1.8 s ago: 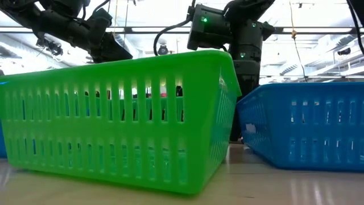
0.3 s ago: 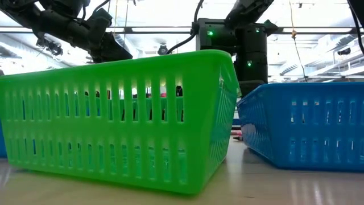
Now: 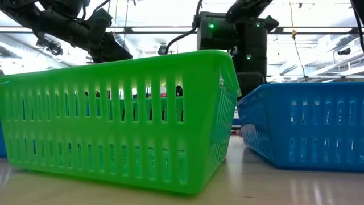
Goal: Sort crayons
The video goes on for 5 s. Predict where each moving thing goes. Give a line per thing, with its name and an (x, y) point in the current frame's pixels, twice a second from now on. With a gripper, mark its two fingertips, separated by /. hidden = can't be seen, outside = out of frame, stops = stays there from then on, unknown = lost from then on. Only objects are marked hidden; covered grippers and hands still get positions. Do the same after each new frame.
robot's right gripper: (249, 133)/(249, 133) (239, 104)/(239, 104) (200, 72)/(200, 73) (172, 69)/(172, 69) (179, 116)/(179, 116) (179, 111)/(181, 116) (213, 100)/(214, 101) (257, 118)/(257, 117) (257, 130)/(258, 129) (261, 136)/(262, 135) (265, 137)/(265, 137)

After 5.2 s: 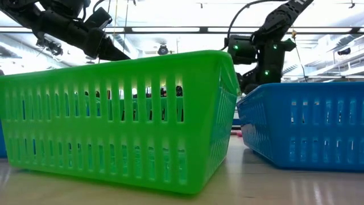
gray crayon: hidden hidden (255, 76) (275, 89) hidden (307, 146) stops
robot's right gripper: (259, 132)/(259, 132) (229, 99)/(230, 99) (251, 77)/(250, 77) (275, 89)/(275, 90) (283, 103)/(283, 107) (260, 86)/(260, 90) (253, 124)/(252, 122) (257, 127)/(253, 125) (261, 139)/(256, 137) (256, 136)/(255, 135) (254, 133)/(254, 133)

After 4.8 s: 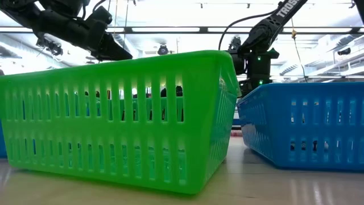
pink crayon: hidden hidden hidden (159, 12) (142, 21) (138, 71) (140, 110) (134, 141) (131, 154) stops
robot's left gripper: (131, 59)/(132, 58) (134, 69)/(133, 67) (138, 82)/(136, 81) (132, 85)/(128, 83) (126, 78)/(122, 74) (126, 78)/(122, 75) (126, 78)/(123, 75) (127, 78)/(123, 74) (127, 78)/(123, 75) (127, 78)/(123, 76) (132, 79)/(129, 79)
robot's right gripper: (254, 135)/(253, 135) (238, 117)/(238, 117) (196, 80)/(196, 80) (181, 44)/(181, 45) (162, 29)/(162, 31) (149, 63)/(150, 65) (167, 116)/(169, 119) (175, 73)/(178, 83) (183, 80)/(184, 82) (200, 89)/(199, 89) (227, 108)/(226, 107)

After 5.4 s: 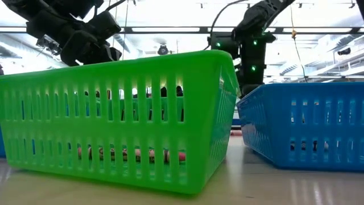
pink crayon: (131, 154) (131, 154) (131, 154) (131, 154) (131, 154) (131, 154) (131, 154) (131, 154) (132, 155) (139, 153) (149, 150)
pink crayon: hidden hidden hidden hidden hidden hidden hidden (129, 71) (136, 128) (119, 157) (101, 165)
robot's left gripper: (132, 79)/(129, 79) (131, 82)/(127, 82) (129, 83)/(126, 84) (129, 83)/(126, 83) (131, 84)/(127, 85) (130, 87)/(127, 87) (132, 84)/(130, 83) stops
robot's right gripper: (248, 123)/(247, 122) (247, 130)/(246, 129) (250, 137)/(249, 136) (243, 132)/(243, 132) (212, 104)/(212, 104) (175, 46)/(175, 47) (149, 35)/(150, 36) (134, 65)/(135, 66) (150, 101)/(151, 102) (151, 85)/(156, 97) (192, 72)/(194, 74)

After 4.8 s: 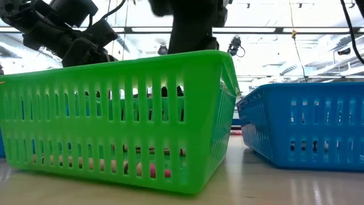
robot's right gripper: (173, 64)/(175, 71) (215, 89)/(216, 87) (237, 116)/(236, 114) (250, 125)/(247, 123) (253, 133)/(249, 130) (252, 134)/(249, 132) (255, 139)/(253, 138) (247, 132)/(247, 132) (223, 112)/(222, 112) (202, 93)/(202, 93) (178, 50)/(178, 51)

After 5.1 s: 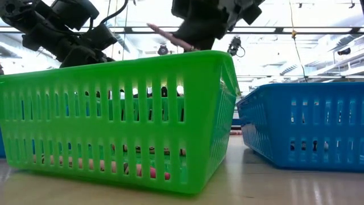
pink crayon: (173, 39) (169, 27) (137, 72) (139, 111) (139, 126) (139, 141) (139, 153) stops
robot's right gripper: (175, 39)/(175, 40) (166, 25)/(166, 27) (145, 70)/(145, 72) (152, 108)/(153, 112) (153, 88)/(157, 101) (180, 83)/(181, 88) (190, 96)/(191, 95) (222, 120)/(219, 118) (226, 129)/(224, 127) (223, 130)/(221, 129) (228, 141)/(226, 140)

